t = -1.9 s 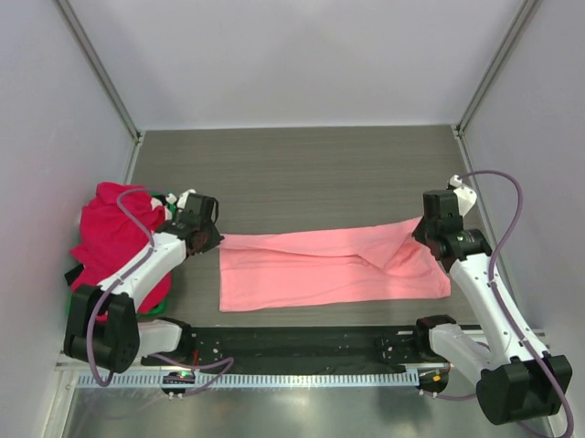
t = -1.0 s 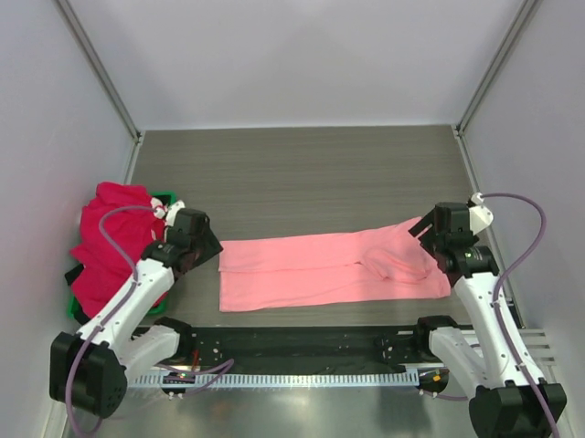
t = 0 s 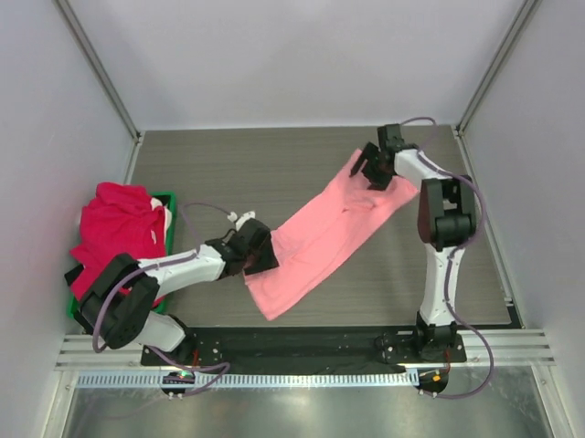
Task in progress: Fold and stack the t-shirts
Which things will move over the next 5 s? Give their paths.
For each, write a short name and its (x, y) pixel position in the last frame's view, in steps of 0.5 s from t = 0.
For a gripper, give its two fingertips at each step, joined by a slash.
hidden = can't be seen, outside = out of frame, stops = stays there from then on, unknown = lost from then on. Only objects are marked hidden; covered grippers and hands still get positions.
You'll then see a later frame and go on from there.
pink t-shirt: (328, 232) (318, 224) (316, 224) (316, 224) (316, 224) (316, 224) (316, 224) (316, 224) (316, 224) (314, 211) (314, 196)
robot's left gripper: (263, 271)/(277, 267) (309, 293)/(322, 289) (281, 293)/(302, 289) (260, 299)/(280, 293) (263, 306)/(281, 300) (268, 305)/(283, 298) (281, 302)/(291, 297) (287, 306)/(293, 304) (286, 312)/(286, 312) (284, 262)/(284, 262) (279, 208)/(279, 208)
robot's right gripper: (350, 177)/(367, 189) (289, 149)/(305, 155) (297, 142)/(319, 151) (342, 207)/(368, 218) (349, 293)/(368, 301) (352, 296)/(355, 297) (350, 296)/(358, 300) (354, 300)/(356, 301) (359, 303)/(359, 303) (360, 252)/(360, 252) (358, 196)/(358, 196)

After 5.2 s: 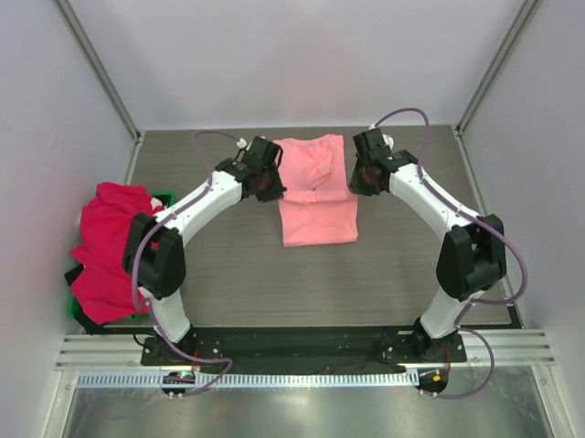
robot's left gripper: (281, 196)/(281, 196) (281, 194)/(281, 194) (259, 168)/(272, 160) (244, 222)/(260, 218) (222, 243)/(239, 241) (221, 241)/(238, 239) (221, 241)/(238, 239) (244, 248)/(260, 242) (259, 241)/(272, 235) (271, 239)/(281, 233) (279, 237)/(284, 234)
robot's right gripper: (356, 191)/(356, 191) (350, 187)/(350, 187) (342, 154)/(362, 162) (315, 198)/(332, 200) (312, 203)/(327, 201) (308, 175)/(324, 173) (330, 160)/(350, 161) (351, 232)/(365, 237) (347, 229)/(356, 233) (348, 231)/(349, 232) (346, 230)/(346, 230)

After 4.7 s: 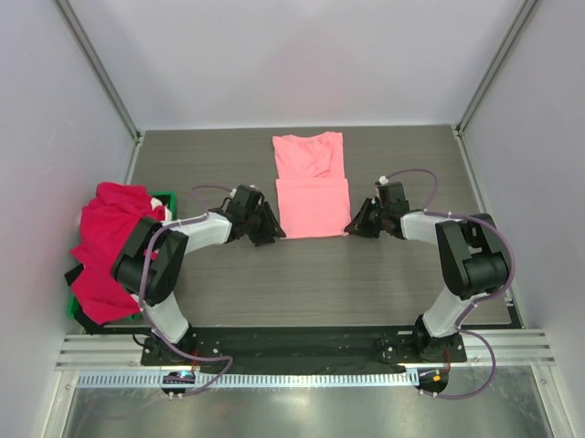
pink t-shirt: (312, 186) (312, 187) (313, 197) (309, 233) (305, 234) (304, 232) (304, 227) stops
robot's left gripper: (275, 240)/(284, 235) (282, 237)/(284, 236) (280, 240)/(280, 240) (279, 273)/(279, 273) (260, 258)/(260, 258) (251, 222)/(251, 222) (254, 200)/(254, 200) (244, 185)/(257, 178) (224, 219)/(242, 212) (203, 248)/(222, 243) (201, 247)/(220, 242)
robot's right gripper: (347, 231)/(348, 231) (346, 230)/(346, 230) (353, 241)/(353, 241) (352, 268)/(352, 268) (357, 247)/(357, 247) (352, 213)/(352, 213) (347, 197)/(347, 197) (332, 169)/(353, 177) (335, 201)/(355, 209) (332, 207)/(345, 211) (338, 208)/(338, 208)

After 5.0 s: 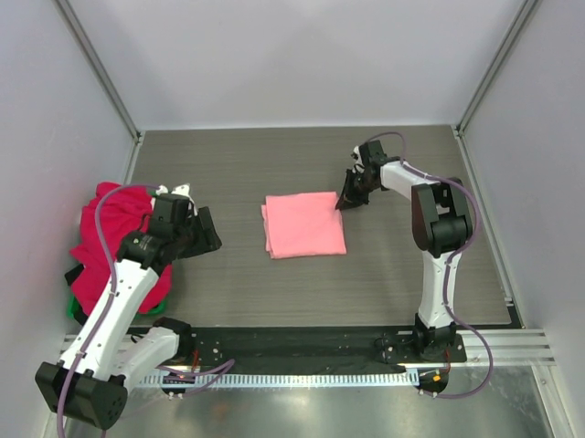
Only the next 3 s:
pink t-shirt: (304, 225) (368, 191) (402, 167) (418, 154) (427, 151) stops
robot's left gripper: (201, 247)/(220, 242) (200, 246)/(219, 241) (198, 246)/(218, 241) (197, 247)/(216, 242) (197, 248)/(216, 243) (188, 244)/(210, 237) (180, 244)/(212, 233)
robot's right gripper: (339, 208)/(339, 208) (399, 174)/(399, 174) (433, 148)/(433, 148) (447, 136)/(447, 136) (448, 122)/(467, 136) (439, 80)/(464, 101) (317, 218)/(347, 220)

